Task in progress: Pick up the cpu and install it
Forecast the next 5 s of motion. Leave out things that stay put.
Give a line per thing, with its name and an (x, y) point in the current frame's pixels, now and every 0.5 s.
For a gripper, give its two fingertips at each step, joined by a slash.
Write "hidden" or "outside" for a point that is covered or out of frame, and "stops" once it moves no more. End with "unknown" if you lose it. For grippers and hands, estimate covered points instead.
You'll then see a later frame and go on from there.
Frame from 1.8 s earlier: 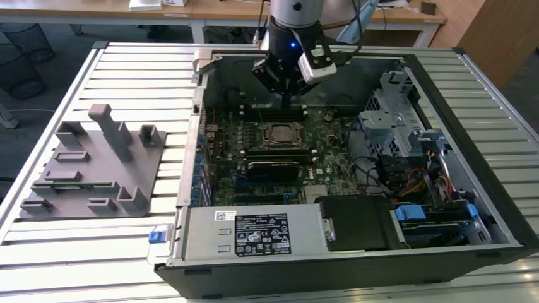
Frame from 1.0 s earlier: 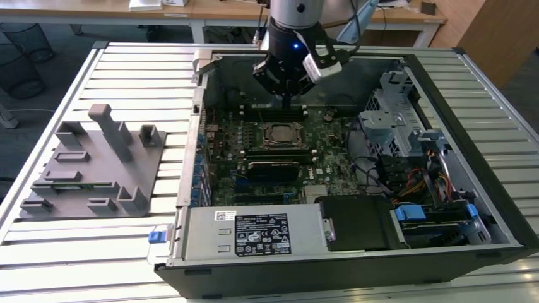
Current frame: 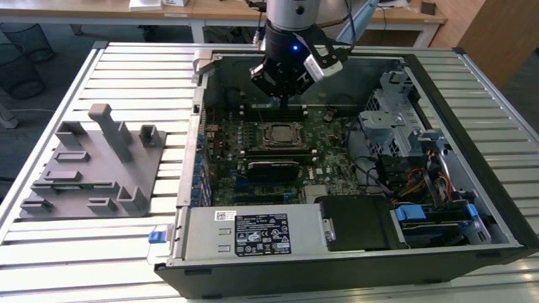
gripper: (281, 118)/(280, 118) (274, 118)/(274, 118) (268, 118)/(268, 118) (265, 118)/(265, 118) (261, 118)/(261, 118) (257, 118)/(257, 118) (253, 118)/(253, 118) (251, 118)/(251, 118) stops

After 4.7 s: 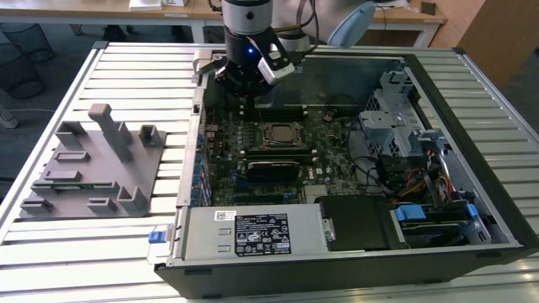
metal CPU socket lever: (260, 116) (260, 116) (260, 116) (260, 116) (261, 116) (263, 115) (266, 116) (269, 116) (273, 117) stops
gripper: (250, 117)/(250, 117) (250, 116)/(249, 116) (250, 116)/(249, 116) (250, 115)/(249, 115) (251, 115)/(250, 115) (256, 114)/(255, 115) (262, 114)/(262, 114) (266, 114)/(266, 114) stops

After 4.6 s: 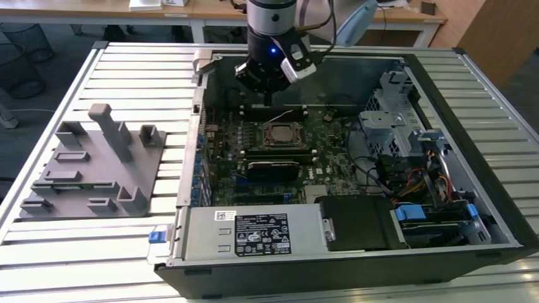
gripper: (266, 112)/(266, 112) (268, 114)/(268, 114) (271, 116)/(271, 116) (273, 118)/(273, 118) (275, 120)/(274, 120) (276, 120)/(276, 120) (277, 120)/(277, 120) (280, 120)/(279, 120) stops

